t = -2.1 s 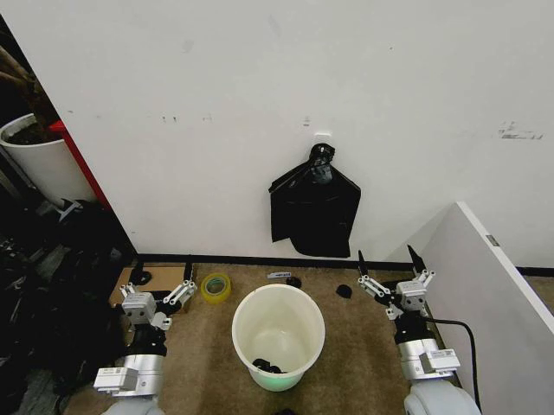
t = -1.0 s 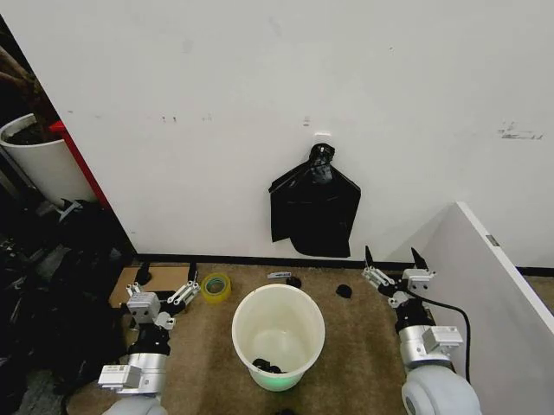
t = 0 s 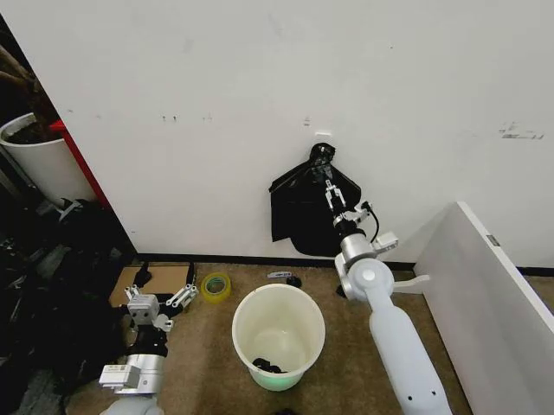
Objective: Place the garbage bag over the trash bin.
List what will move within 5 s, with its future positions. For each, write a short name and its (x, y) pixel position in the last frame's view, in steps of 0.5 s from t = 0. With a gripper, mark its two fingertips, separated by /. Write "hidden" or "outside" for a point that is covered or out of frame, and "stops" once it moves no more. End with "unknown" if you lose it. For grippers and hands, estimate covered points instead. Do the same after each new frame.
black garbage bag: (317, 207) (317, 207) (317, 207) (317, 207) (319, 204) (321, 203) (324, 210) (331, 222) (331, 225) (319, 219) (325, 221)
robot's left gripper: (149, 262)/(191, 261) (146, 265)/(188, 263) (145, 268)/(187, 265) (146, 269)/(187, 267) (144, 268)/(185, 265) (146, 267)/(187, 265) (142, 263)/(183, 260) (141, 259)/(183, 256) stops
robot's right gripper: (332, 193)/(326, 174) (326, 185)/(319, 169) (328, 175)/(325, 168) (328, 173)/(327, 173) (324, 201)/(324, 201) (330, 240)/(330, 240) (332, 274)/(332, 274) (336, 295)/(336, 295) (336, 294)/(336, 294) (316, 275)/(311, 278) (342, 284)/(321, 298)

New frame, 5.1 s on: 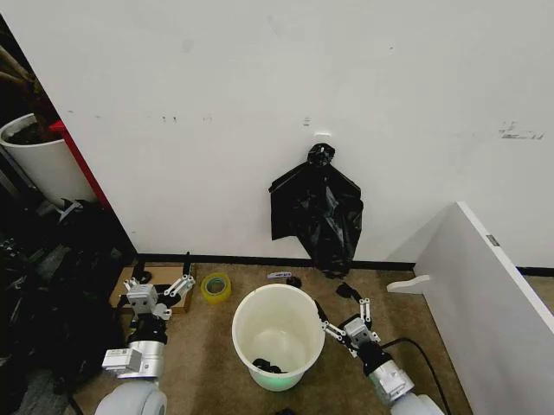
black garbage bag: (327, 221) (331, 222) (330, 222) (330, 220) (323, 214) (318, 209) (318, 206) (317, 204) (312, 201) (309, 201) (313, 218)
robot's left gripper: (146, 255)/(187, 253) (148, 256)/(188, 253) (143, 258)/(184, 255) (145, 257)/(185, 254) (192, 213)/(227, 229) (267, 187)/(289, 215) (272, 197)/(288, 225) (272, 201)/(281, 212) (269, 201)/(269, 201) (260, 177)/(260, 178) (253, 219)/(254, 219)
robot's right gripper: (344, 285)/(319, 301) (371, 238)/(338, 250) (347, 230)/(331, 237) (348, 229)/(347, 229) (340, 214)/(339, 214) (329, 212)/(328, 212) (323, 210)/(323, 210) (320, 211)/(320, 211) (322, 211)/(322, 211) (334, 218)/(334, 218) (352, 258)/(352, 258)

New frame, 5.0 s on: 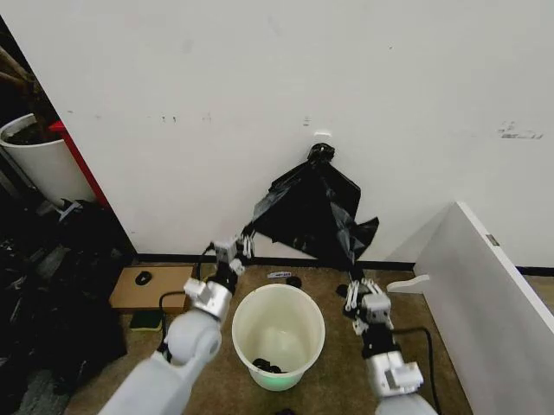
black garbage bag: (313, 218) (304, 261) (289, 264) (280, 299) (276, 313) (275, 324) (272, 340) (270, 348) (269, 348) (270, 350) (271, 352)
robot's left gripper: (253, 219)/(254, 219) (247, 238)/(247, 238) (220, 219)/(221, 219) (235, 264)/(235, 264) (232, 279)/(232, 279) (238, 292)/(238, 292) (217, 331)/(217, 331) (206, 350)/(206, 350) (206, 347)/(206, 347) (208, 345)/(208, 345) (196, 353)/(213, 358)
robot's right gripper: (352, 258)/(352, 258) (353, 280)/(353, 280) (355, 271)/(355, 271) (323, 306)/(323, 306) (318, 319)/(318, 319) (305, 323)/(305, 323) (335, 359)/(335, 359) (328, 376)/(328, 376) (325, 355)/(325, 356) (320, 362)/(319, 362) (327, 384)/(313, 401)

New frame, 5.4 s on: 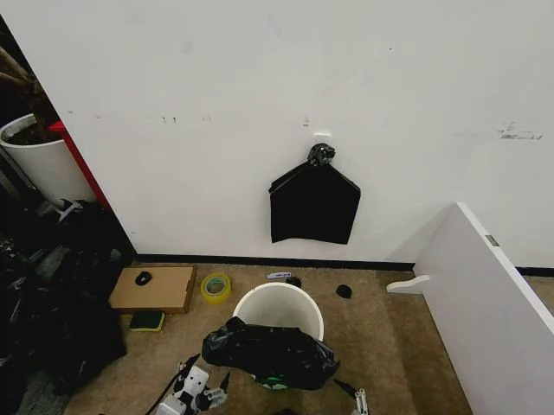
black garbage bag: (272, 354) (272, 354) (272, 354) (272, 354) (270, 351) (267, 346) (271, 336) (280, 323) (285, 318) (285, 324) (285, 329)
white plastic trash bin: (278, 334) (278, 334) (278, 334) (278, 334) (278, 332) (280, 328) (289, 325) (304, 323) (312, 323) (311, 327) (310, 329)
robot's left gripper: (201, 355)/(229, 371) (208, 337)/(240, 360) (214, 277)/(253, 289) (161, 255)/(202, 249) (140, 270)/(181, 262) (145, 275)/(185, 266) (148, 272)/(187, 264) (147, 274)/(187, 265) (146, 276)/(186, 267) (148, 278)/(188, 270) (149, 282)/(189, 274)
robot's right gripper: (334, 383)/(310, 413) (344, 319)/(313, 346) (314, 263)/(294, 281) (301, 283)/(284, 302) (298, 290)/(291, 297) (307, 299)/(306, 299) (338, 292)/(337, 291) (350, 317)/(349, 316) (352, 327)/(345, 322) (360, 284)/(334, 277) (308, 310)/(282, 319)

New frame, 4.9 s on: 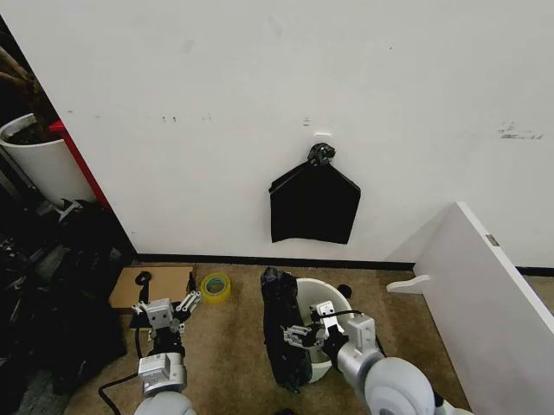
white plastic trash bin: (310, 329) (310, 329) (310, 329) (311, 329) (310, 329) (311, 329) (310, 329) (310, 329) (305, 328) (298, 326) (293, 324)
robot's left gripper: (150, 281)/(190, 273) (153, 285)/(193, 277) (178, 292)/(215, 289) (214, 300)/(246, 303) (215, 295)/(245, 296) (230, 294)/(258, 294) (254, 300)/(282, 301) (258, 316)/(287, 319) (266, 319)/(279, 320) (266, 323)/(266, 323) (258, 308)/(259, 308)
robot's right gripper: (309, 308)/(281, 318) (303, 311)/(291, 313) (313, 305)/(313, 305) (318, 304)/(318, 304) (316, 313)/(316, 313) (324, 309)/(324, 309) (311, 321)/(311, 321) (313, 319)/(313, 319) (316, 317)/(316, 317) (309, 306)/(309, 306) (325, 290)/(325, 290)

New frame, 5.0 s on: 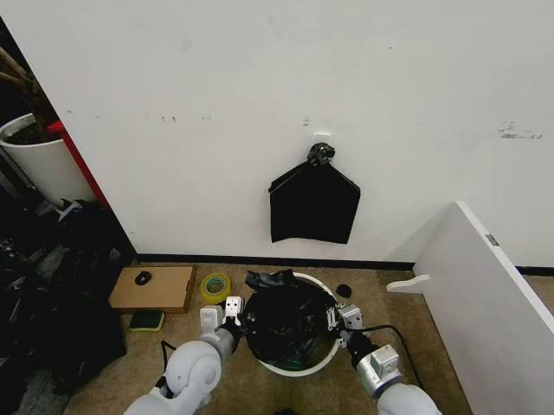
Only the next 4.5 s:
black garbage bag: (288, 321) (294, 311) (299, 300) (298, 287) (283, 270) (283, 273) (284, 272) (278, 262) (274, 253) (278, 252)
white plastic trash bin: (293, 324) (293, 323) (293, 322) (288, 313) (275, 286) (276, 281) (277, 278) (272, 268) (269, 258) (274, 258)
robot's left gripper: (258, 308)/(258, 308) (256, 303)/(256, 303) (255, 303)/(256, 303) (244, 274)/(244, 274) (235, 254)/(236, 254) (238, 255)/(238, 255) (235, 246)/(236, 246) (233, 253)/(233, 252) (227, 251)/(228, 250) (236, 248)/(237, 248)
robot's right gripper: (324, 291)/(324, 291) (339, 279)/(338, 279) (361, 274)/(361, 274) (368, 284)/(368, 284) (315, 301)/(315, 301) (328, 296)/(328, 296) (324, 296)/(319, 301) (357, 272)/(329, 284) (333, 283)/(301, 311) (313, 280)/(293, 305)

